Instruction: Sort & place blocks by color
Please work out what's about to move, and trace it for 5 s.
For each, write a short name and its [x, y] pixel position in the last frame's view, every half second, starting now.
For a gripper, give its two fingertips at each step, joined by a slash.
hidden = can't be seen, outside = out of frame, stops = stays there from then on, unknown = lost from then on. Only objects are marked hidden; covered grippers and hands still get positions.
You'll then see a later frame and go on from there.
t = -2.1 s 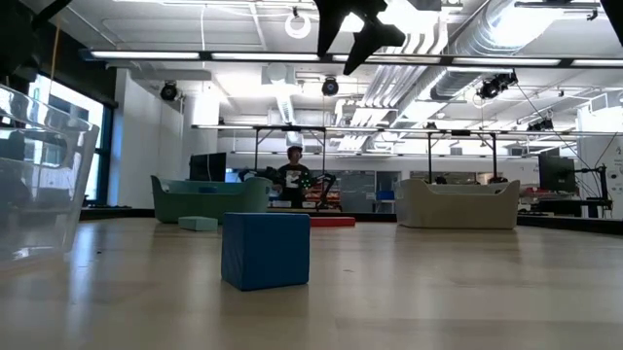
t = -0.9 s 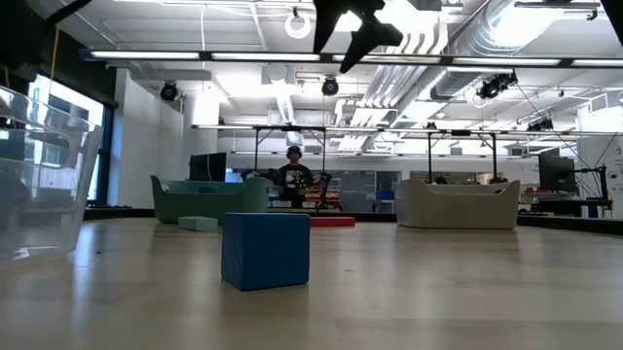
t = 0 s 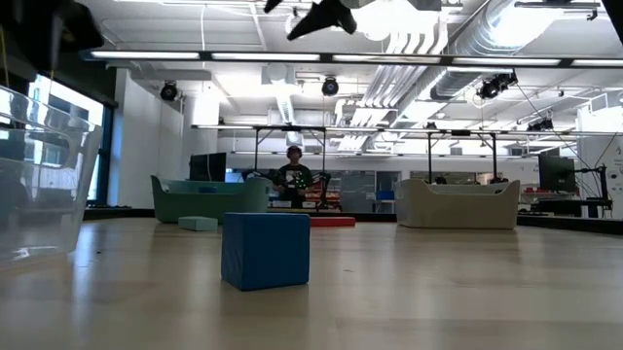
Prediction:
light green block: [198, 224] [198, 224] [198, 224] [198, 224] [198, 224] [198, 224] [198, 224] [198, 224] [198, 223] [204, 220] [219, 189]
robot's left gripper: [44, 60]/[24, 40] [118, 78]/[112, 70] [137, 90]/[139, 87] [137, 98]/[142, 95] stops
robot's right gripper: [268, 15]/[289, 39] outside/[267, 8] [228, 3]/[250, 28] [208, 74]/[234, 94] [198, 145]/[227, 160] [190, 187]/[223, 196] [187, 200]/[219, 206] [189, 223]/[221, 226] [202, 227]/[217, 228] [203, 228]/[216, 229] [220, 196]/[232, 197]

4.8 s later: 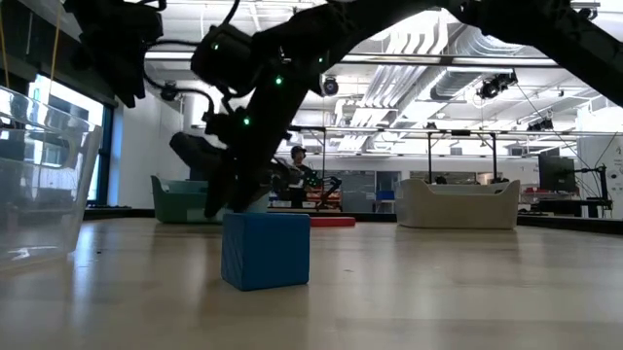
light green block: [210, 215] [233, 151] [277, 130] [330, 117] [390, 130] [444, 158] [461, 176] [479, 193] hidden hidden hidden
robot's right gripper: [212, 216]/[224, 217] [232, 153]/[243, 155] [278, 131]/[287, 131] [332, 115]/[339, 112] [394, 129]/[399, 125] [447, 162]/[455, 158] [471, 188]/[479, 185] [475, 200]/[483, 196] [472, 201]/[485, 196] [466, 193]/[482, 187] [419, 150]/[435, 151]

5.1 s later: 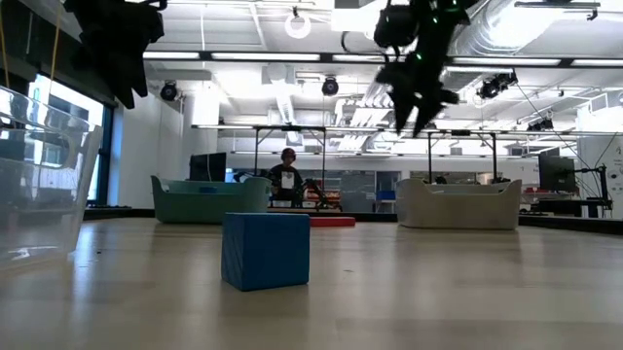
robot's left gripper: [136, 102]/[145, 98] [148, 99]/[157, 93] [209, 50]/[216, 33] outside outside outside [301, 18]/outside [292, 127]/[313, 108] [278, 147]/[300, 128] [293, 182]/[321, 162] [295, 235]/[325, 222]
robot's right gripper: [401, 138]/[416, 140] [348, 93]/[359, 101] [345, 91]/[359, 100] [345, 91]/[359, 101] [348, 94]/[363, 105] [352, 96]/[367, 109] [354, 98]/[370, 111] stops

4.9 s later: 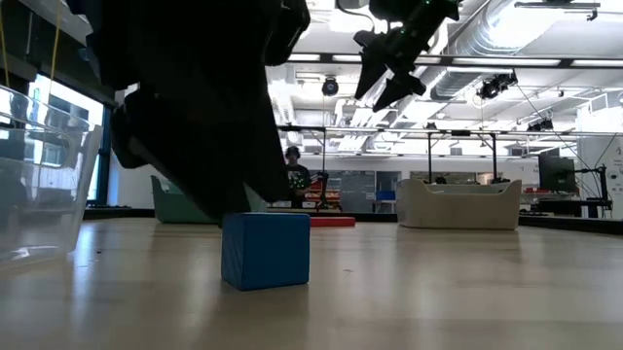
blue cube: [266, 251] [256, 246] [259, 245] [262, 231] [287, 185] [311, 139] [272, 102] [239, 115] [228, 139] [230, 166] [231, 169]
robot's left gripper: [293, 230]/[322, 217] [294, 239]/[321, 231] [283, 262]/[306, 262] [296, 260]/[299, 260] [316, 234]/[317, 234] [328, 151]/[329, 150] [280, 109]/[280, 109] [244, 116]/[244, 116] [230, 138]/[231, 138] [230, 166]/[230, 166] [231, 168]/[231, 168]
robot's right gripper: [356, 100]/[373, 112] [357, 100]/[373, 113] [356, 100]/[373, 112] [356, 100]/[373, 112] [357, 100]/[373, 112] [359, 99]/[371, 111] [361, 100]/[371, 111] [346, 89]/[355, 100] [329, 76]/[338, 85] [320, 118]/[328, 124] [321, 153]/[321, 155]

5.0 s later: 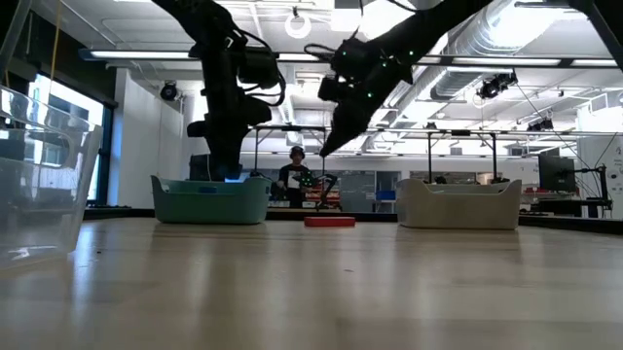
flat red block: [329, 222] [329, 222] [329, 222] [329, 222] [329, 222] [331, 222] [337, 208] [331, 166] [310, 122] [297, 100] [291, 94]
robot's left gripper: [231, 168]/[231, 168] [229, 168]/[233, 168] [228, 168]/[235, 167] [233, 158]/[240, 157] [251, 119]/[258, 117] [252, 118]/[259, 115] [253, 117]/[260, 113] [257, 113]/[265, 106] [264, 104]/[272, 95] [277, 96]/[285, 86] [284, 92]/[290, 83]
robot's right gripper: [321, 153]/[321, 155] [328, 184]/[323, 182] [342, 201]/[333, 197] [346, 211]/[336, 206] [342, 223]/[331, 217] [349, 229]/[342, 227] [355, 224]/[352, 222] [346, 171]/[344, 170] [315, 122]/[315, 120] [305, 107]/[306, 105] [295, 97]/[296, 96]

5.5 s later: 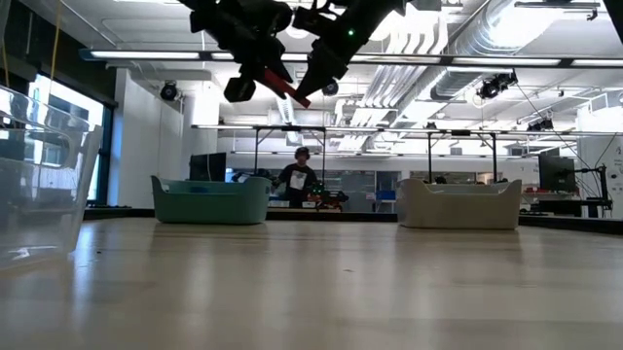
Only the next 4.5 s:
flat red block: [286, 88] [285, 90] [268, 101] [218, 93] [131, 72] [54, 51] hidden hidden [3, 228] [3, 228]
robot's left gripper: [288, 84]/[288, 84] [287, 86]/[287, 86] [270, 100]/[270, 100] [224, 98]/[224, 98] [150, 80]/[150, 80] [5, 30]/[5, 30] outside outside outside outside
robot's right gripper: [296, 99]/[298, 97] [297, 100]/[300, 96] [310, 104]/[313, 94] [328, 90]/[334, 78] [331, 87]/[337, 75] [327, 86]/[333, 75] [325, 85]/[332, 75] stops

